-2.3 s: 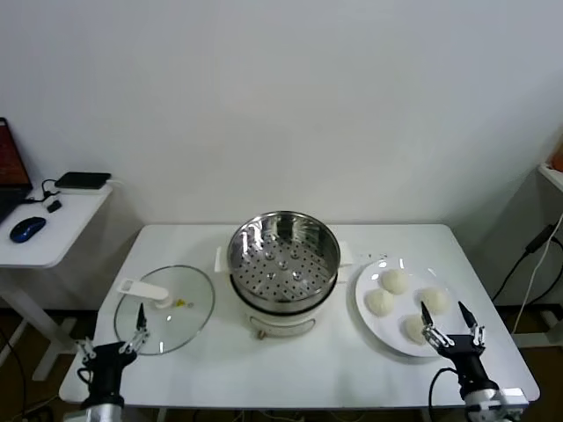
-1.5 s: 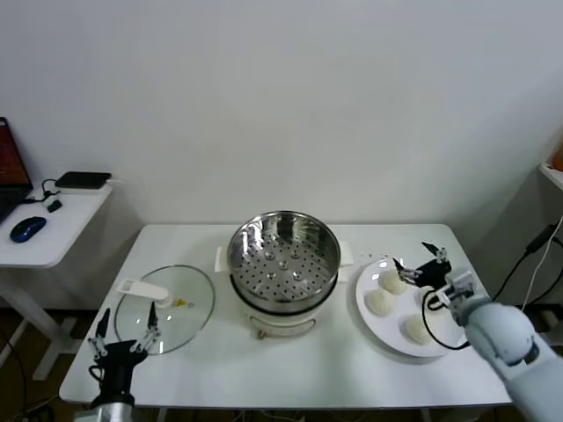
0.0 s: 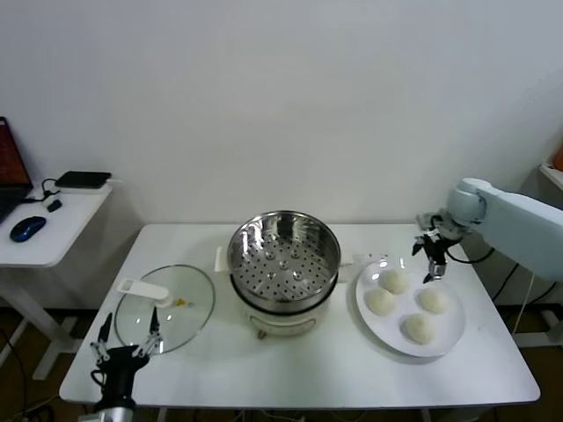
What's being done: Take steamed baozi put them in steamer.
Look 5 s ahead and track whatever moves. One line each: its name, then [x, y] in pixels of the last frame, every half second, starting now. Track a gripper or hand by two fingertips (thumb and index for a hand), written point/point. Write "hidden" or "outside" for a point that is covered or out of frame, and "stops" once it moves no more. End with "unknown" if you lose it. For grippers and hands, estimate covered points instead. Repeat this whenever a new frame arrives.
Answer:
white baozi: [395, 280] [395, 280] [394, 280] [393, 280] [392, 279] [396, 268] [384, 241] [340, 215] [299, 225] [284, 236] [280, 238]
human hand: outside outside outside outside outside outside outside outside outside [21, 225]/[35, 228] [18, 248]/[26, 255]
robot's right gripper: [413, 256]/[423, 283] [402, 261]/[410, 287] [396, 263]/[403, 289] [394, 266]/[401, 291] [395, 268]/[401, 289] [399, 262]/[405, 281] [381, 215]/[391, 235] [321, 204]/[337, 223] [285, 218]/[305, 232] [274, 227]/[294, 240] [274, 227]/[294, 240]

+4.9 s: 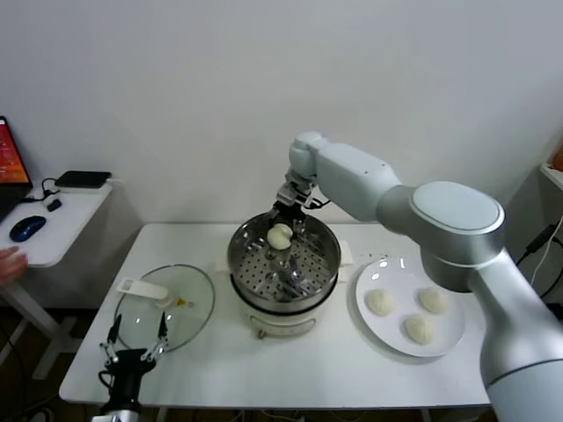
robot's right gripper: [273, 227]/[293, 240] [274, 226]/[297, 242] [284, 213]/[308, 231] [320, 195]/[336, 223] [369, 231]/[379, 259] [384, 261]/[394, 289] [380, 277]/[388, 306] [379, 284]/[387, 312] [379, 285]/[386, 313] [378, 284]/[386, 312] [381, 289]/[385, 307]

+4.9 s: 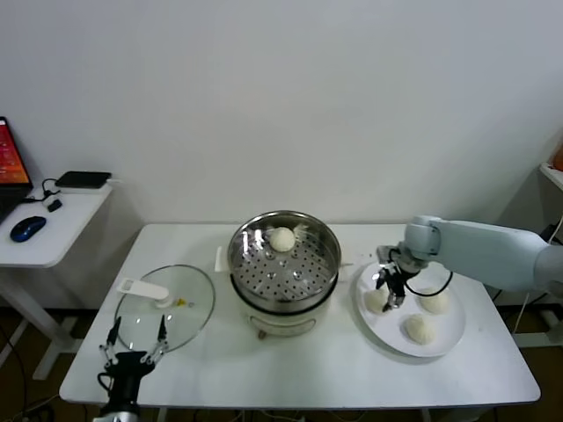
white baozi: [378, 301] [384, 293] [375, 268] [340, 255] [296, 255] [261, 256] [262, 259] [263, 262] stops
robot's left gripper: [118, 314]/[161, 312] [118, 314]/[161, 312] [125, 312]/[167, 311] [127, 312]/[169, 311] [126, 311]/[168, 310] [126, 311]/[169, 310] [127, 310]/[169, 309] [128, 310]/[170, 309] [129, 312]/[171, 311] stops
robot's right gripper: [380, 288]/[385, 308] [384, 284]/[389, 301] [378, 254]/[385, 271] [315, 219]/[320, 238] [265, 236]/[270, 255] [261, 244]/[266, 263] [260, 244]/[266, 267] [274, 225]/[281, 254] [354, 222]/[368, 250] [405, 261]/[422, 291] [415, 287]/[429, 318]

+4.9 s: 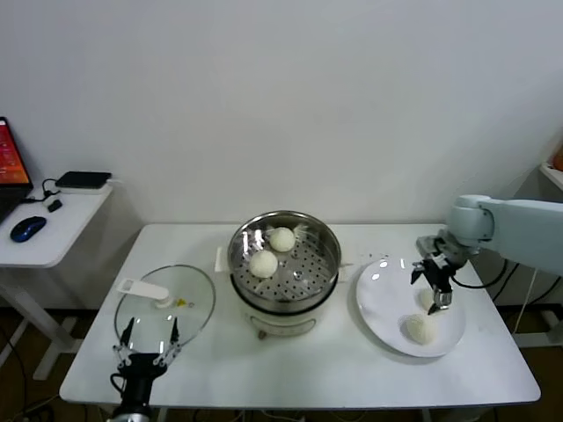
white baozi: [420, 328] [420, 328] [420, 328] [419, 328] [417, 318] [400, 271] [346, 228] [307, 244] [288, 265] [283, 280] [282, 283]
robot's right gripper: [415, 283]/[430, 314] [417, 301]/[431, 332] [418, 310]/[433, 341] [419, 313]/[431, 338] [419, 313]/[428, 331] [401, 248]/[413, 268] [331, 216]/[347, 234] [292, 233]/[316, 244] [278, 257]/[304, 264] [273, 273]/[299, 279] [268, 267]/[302, 276]

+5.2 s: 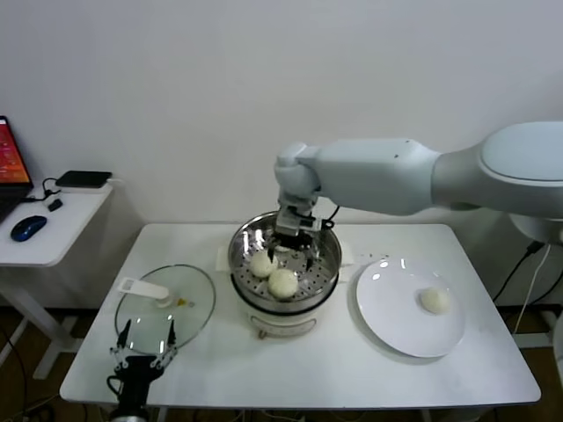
white baozi: [434, 300] [434, 300] [434, 300] [434, 300] [434, 300] [432, 301] [433, 299] [434, 280] [393, 262] [342, 245] [317, 245]
robot's left gripper: [129, 317]/[171, 317] [133, 316]/[175, 317] [133, 319]/[175, 320] [133, 323]/[175, 324] [136, 325]/[177, 327] [137, 325]/[178, 327] [137, 325]/[178, 327] [139, 323]/[180, 325] [143, 317]/[184, 319] [140, 314]/[181, 316] [134, 317]/[176, 319]
robot's right gripper: [276, 257]/[310, 268] [354, 233]/[382, 254] [407, 247]/[426, 274] [428, 266]/[444, 294] [431, 278]/[446, 305] [430, 286]/[445, 313] [432, 288]/[442, 307] [435, 278]/[445, 296] [408, 234]/[419, 255] [341, 216]/[349, 239] [314, 234]/[323, 257]

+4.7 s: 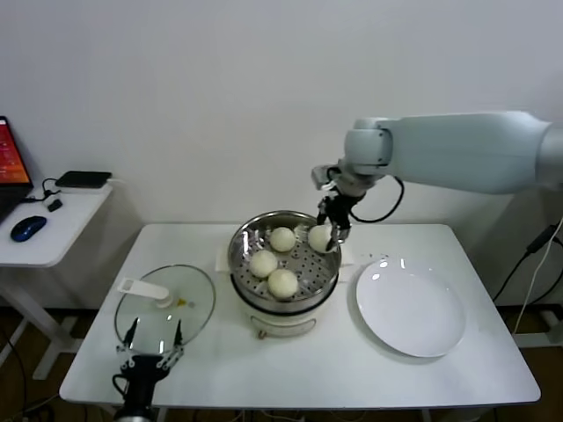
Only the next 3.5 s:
white baozi: [322, 238] [314, 250] [307, 258] stops
robot's right gripper: [324, 223]/[332, 246] [310, 239]/[319, 262] [306, 240]/[317, 266] [316, 220]/[326, 249] [328, 185]/[323, 219] [354, 165]/[330, 196] [398, 187]/[363, 206] [425, 308]/[389, 317]

